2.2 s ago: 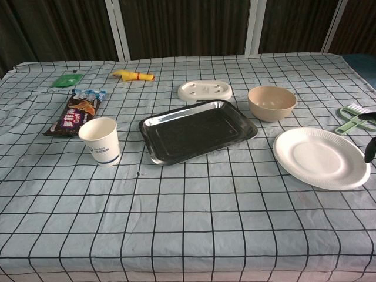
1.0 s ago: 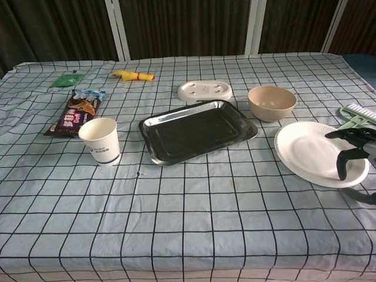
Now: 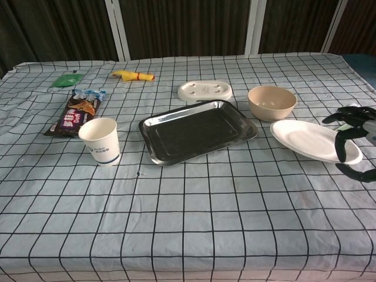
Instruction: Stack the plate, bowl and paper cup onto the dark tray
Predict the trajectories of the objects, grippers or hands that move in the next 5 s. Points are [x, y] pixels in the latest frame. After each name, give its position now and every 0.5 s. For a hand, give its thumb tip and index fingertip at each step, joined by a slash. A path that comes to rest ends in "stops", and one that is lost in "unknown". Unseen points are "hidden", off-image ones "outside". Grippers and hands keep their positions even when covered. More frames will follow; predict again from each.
white paper plate: [316, 142] [296, 135] [257, 116] [196, 114] [193, 120] [197, 123] [203, 122] stops
five-fingered robot hand: [337, 165]/[342, 161] [337, 134]/[344, 130] [290, 113]/[296, 108] [216, 111]/[220, 106] [207, 126]/[209, 121] [215, 137]/[217, 132] [223, 139]/[225, 134] [222, 139]/[213, 118] [228, 137]/[206, 96] [273, 125]/[252, 88] [290, 124]/[283, 107]

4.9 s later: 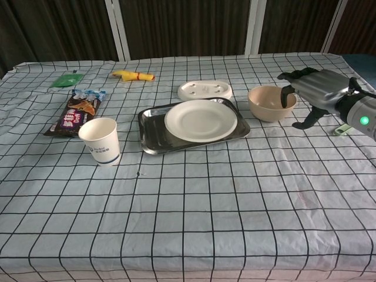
beige bowl: [272, 103] [273, 100] [260, 86] [211, 90] [204, 108] stops
white paper cup: [102, 142] [102, 142] [102, 142] [102, 142] [102, 142] [102, 142] [102, 142] [102, 142] [102, 142] [112, 136] [134, 101]
five-fingered robot hand: [293, 125]/[284, 106] [280, 118]/[278, 107] [262, 104]/[262, 94] [216, 109]/[215, 99] [208, 125]/[206, 115] [219, 121]/[209, 104] [218, 115]/[205, 94] [171, 123]/[157, 100] [121, 144]/[108, 121] [116, 145]/[114, 136] [136, 111]/[137, 103]

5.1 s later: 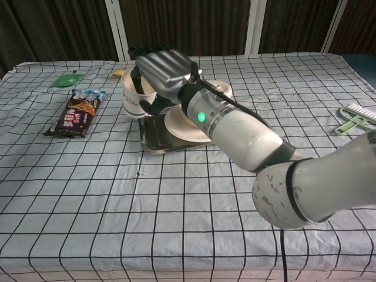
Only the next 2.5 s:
white paper cup: [139, 93] [175, 90] [203, 102] stops
five-fingered robot hand: [141, 102]/[142, 95] [178, 95]/[178, 89] [208, 102]/[206, 98] [251, 98]/[237, 74] [352, 95]/[327, 37] outside

